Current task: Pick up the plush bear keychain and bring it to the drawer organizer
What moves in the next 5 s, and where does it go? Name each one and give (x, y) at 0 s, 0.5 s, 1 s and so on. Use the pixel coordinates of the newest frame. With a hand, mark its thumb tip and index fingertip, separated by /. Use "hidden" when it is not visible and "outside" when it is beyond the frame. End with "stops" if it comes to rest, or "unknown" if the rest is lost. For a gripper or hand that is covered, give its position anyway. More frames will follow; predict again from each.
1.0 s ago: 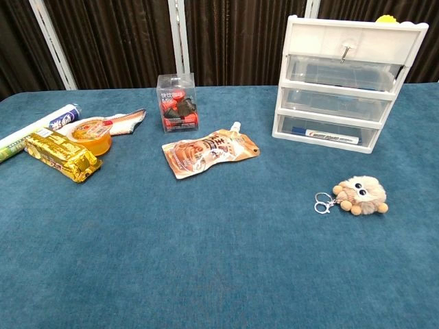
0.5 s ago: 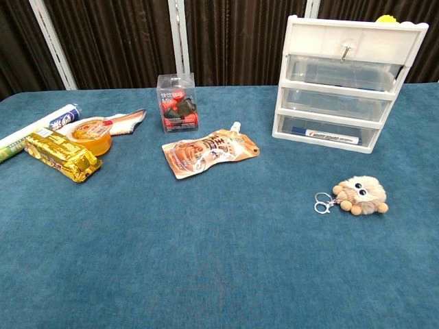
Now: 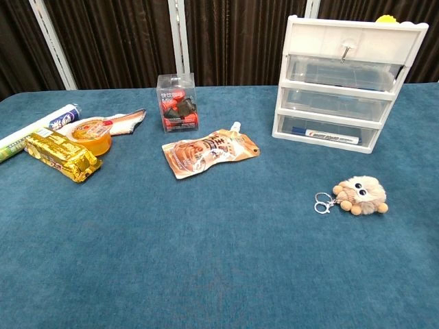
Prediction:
tan plush bear keychain: (359, 196) (359, 196) (359, 196) (359, 196) (359, 196) (359, 196) (359, 196) (358, 198) (358, 200) (355, 199) (348, 195)
white and black robot hand: outside (375, 174)/(361, 132) (340, 203)/(336, 171) (323, 218)/(322, 191) (319, 221)/(316, 191) (317, 208)/(321, 190) (320, 208)/(324, 193) (320, 208)/(324, 198) (320, 207)/(324, 201) (318, 196)/(323, 191) (314, 170)/(320, 168)

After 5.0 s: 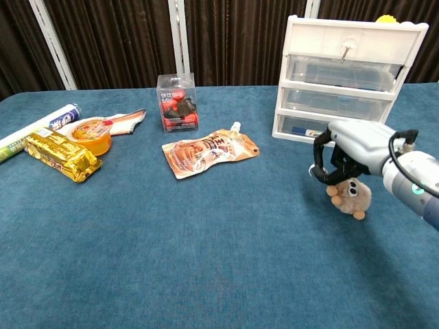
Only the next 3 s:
tan plush bear keychain: (348, 195) (321, 138) (331, 105) (335, 90) (335, 99) (335, 104) (329, 107)
white and black robot hand: (314, 170)/(320, 168) (323, 106)/(327, 104) (336, 66)/(341, 64) (340, 51)/(345, 49) (338, 61)/(343, 59) (333, 72)/(338, 53) (327, 84)/(333, 40)

